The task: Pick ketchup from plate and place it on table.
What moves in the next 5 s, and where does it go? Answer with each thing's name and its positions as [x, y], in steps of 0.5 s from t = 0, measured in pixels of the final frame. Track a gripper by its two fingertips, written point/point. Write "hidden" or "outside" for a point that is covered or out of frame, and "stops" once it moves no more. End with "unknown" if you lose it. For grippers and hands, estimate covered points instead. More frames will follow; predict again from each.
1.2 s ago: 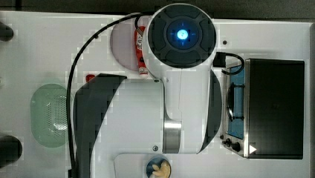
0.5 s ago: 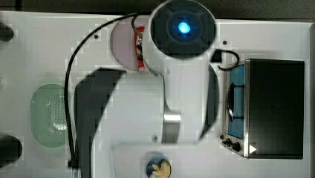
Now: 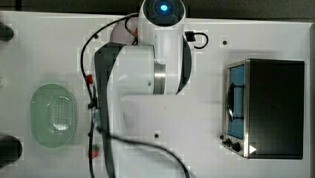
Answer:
red ketchup bottle: [142, 51] [142, 51] [142, 51] [142, 51] [141, 52] hidden hidden hidden [164, 89] hidden hidden
gripper: [164, 71]/[142, 57] [165, 65]/[143, 58] [161, 50]/[139, 47] [153, 47]/[133, 45] [150, 52]/[133, 50] [148, 50]/[135, 48] [151, 48]/[137, 47] [155, 37]/[139, 33] [180, 55]/[161, 49] [182, 96]/[167, 90] [175, 112]/[160, 106]

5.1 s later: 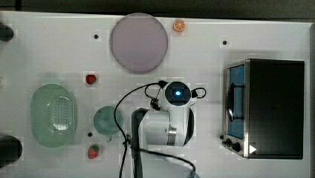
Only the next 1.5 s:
gripper: [175, 113]/[159, 107] [178, 110]/[158, 102] [193, 91]/[170, 70] [194, 112]/[168, 82]

